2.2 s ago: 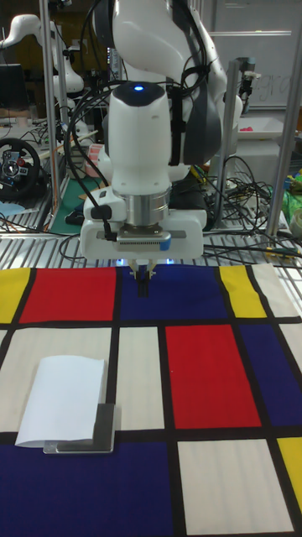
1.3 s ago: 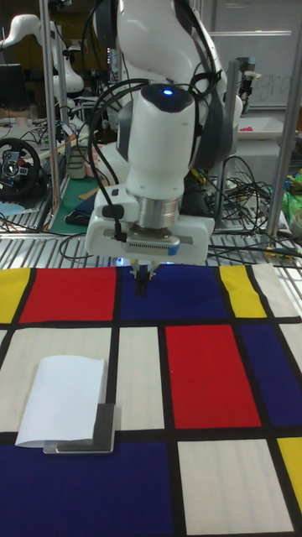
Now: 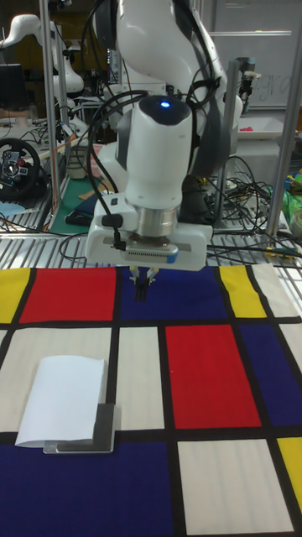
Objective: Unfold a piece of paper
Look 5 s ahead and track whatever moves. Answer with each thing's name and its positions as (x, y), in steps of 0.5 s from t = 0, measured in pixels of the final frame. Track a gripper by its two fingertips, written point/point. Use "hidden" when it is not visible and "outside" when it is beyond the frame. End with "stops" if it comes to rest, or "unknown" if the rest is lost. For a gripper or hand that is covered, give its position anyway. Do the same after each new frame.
robot gripper: (137, 301)/(143, 301) (140, 301)/(146, 301) (142, 306)/(148, 306) (143, 311)/(149, 312) (145, 317)/(151, 317) (141, 334)/(147, 335) (137, 352)/(143, 353) (133, 370)/(138, 370) (126, 376)/(131, 376) (118, 383)/(123, 384) (111, 388)/(117, 389)

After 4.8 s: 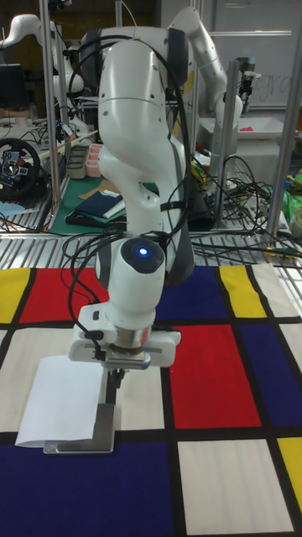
white sheet of paper: (64, 401) (64, 401) (64, 401) (63, 401) (62, 400) (62, 400) (61, 399) (60, 398) (60, 398) (60, 399) (57, 399)
robot gripper: (112, 387)/(118, 388) (109, 390)/(115, 391) (106, 393)/(112, 394) (102, 394)/(108, 395) (97, 393)/(103, 394) (93, 388)/(98, 389) (87, 381)/(92, 382) (78, 374)/(82, 375) (65, 370)/(70, 372) (53, 367)/(57, 369) (38, 367)/(43, 368)

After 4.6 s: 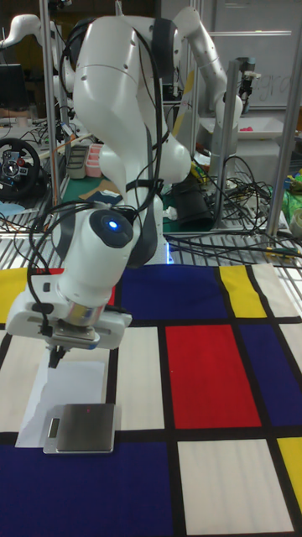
white sheet of paper: (59, 399) (56, 399) (53, 400) (46, 400) (44, 401) (43, 402) stops
robot gripper: (50, 367)/(55, 368) (35, 367)/(41, 369) (20, 368)/(26, 369) (0, 374)/(6, 375) (4, 376)/(9, 377) (7, 377)/(13, 378) (16, 375)/(22, 375) (51, 357)/(57, 357) (86, 339)/(93, 340) (114, 322)/(120, 322) (131, 304)/(137, 304)

